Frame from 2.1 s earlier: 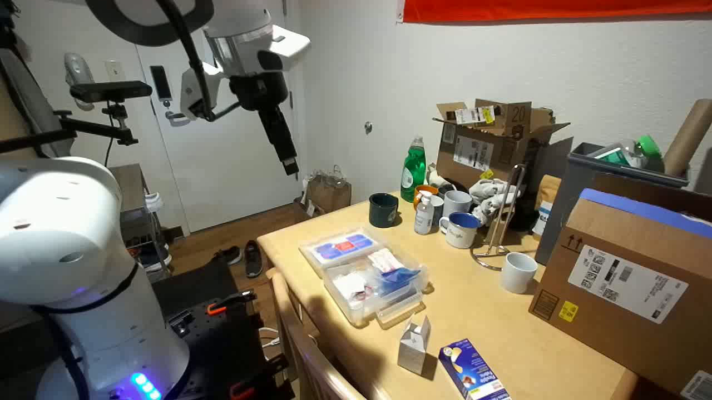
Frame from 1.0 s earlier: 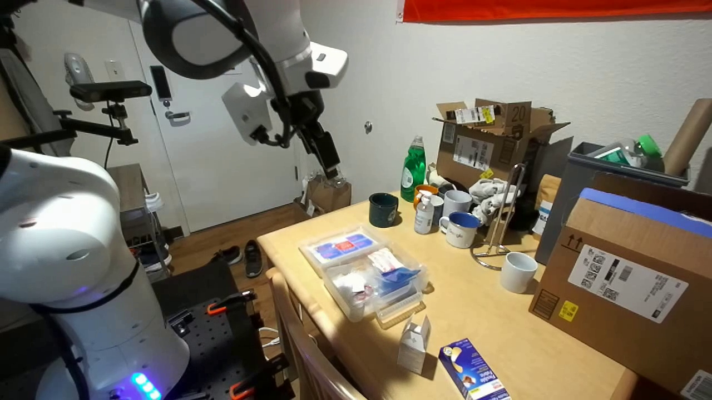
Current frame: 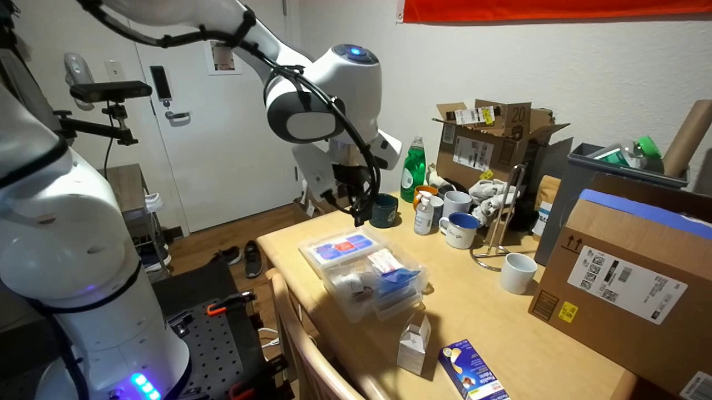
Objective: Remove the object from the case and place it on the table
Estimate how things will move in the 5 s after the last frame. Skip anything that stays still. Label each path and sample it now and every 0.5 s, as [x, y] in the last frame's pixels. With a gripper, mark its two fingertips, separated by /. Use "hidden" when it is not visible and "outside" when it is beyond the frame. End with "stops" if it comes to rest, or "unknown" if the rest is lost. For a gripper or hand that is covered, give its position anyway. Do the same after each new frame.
gripper: [359, 223]/[343, 197] [367, 229]/[351, 203] [370, 237]/[354, 211] [371, 239]/[354, 214] [369, 241]/[353, 216] [378, 247]/[364, 222] [392, 265]/[378, 238] [393, 270]/[381, 243] [390, 269]/[383, 251] [390, 262]/[389, 260] [396, 261]/[393, 254]

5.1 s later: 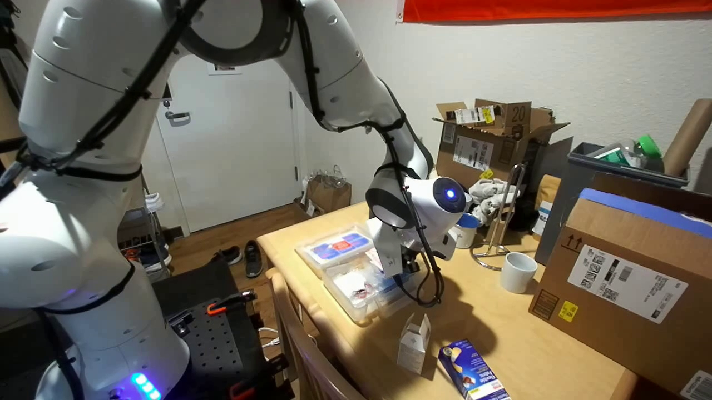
white packet with red print: [383, 260] [385, 262] [385, 262] [385, 262] [384, 261] [384, 261] [384, 261] [384, 260] [390, 246] [396, 233] [413, 227]
gripper: [397, 265]/[392, 254] [398, 276]/[387, 249] [395, 273]/[383, 245] [393, 266]/[381, 239] [389, 259]/[376, 233] [383, 264]/[371, 243] [376, 260]/[373, 253] [375, 254]/[375, 254] [381, 238]/[381, 238] [386, 225]/[385, 225] [404, 216]/[403, 215]

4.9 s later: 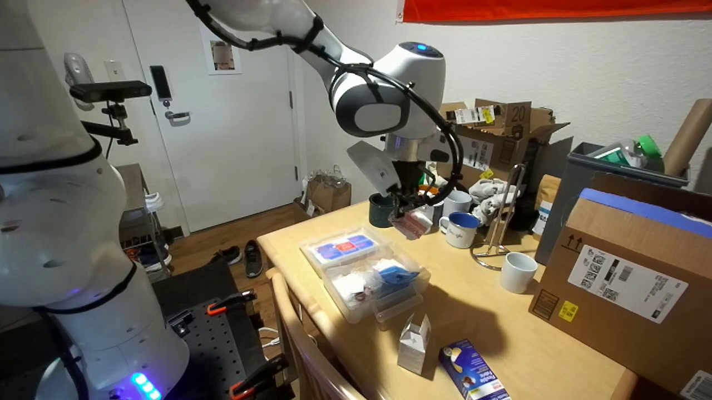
white packet with red print: [411, 226] [429, 239] [430, 268] [433, 286] [437, 298] [440, 308] [444, 316] [447, 322] [444, 317] stops
gripper: [400, 216]/[400, 216] [419, 227]/[418, 227] [418, 254]/[418, 254] [423, 271]/[423, 271] [424, 284]/[424, 284] [437, 292]/[437, 291] [437, 302]/[436, 302] [436, 312]/[435, 308] [444, 317]/[437, 294] [449, 287]/[436, 257] [428, 268]/[418, 239]

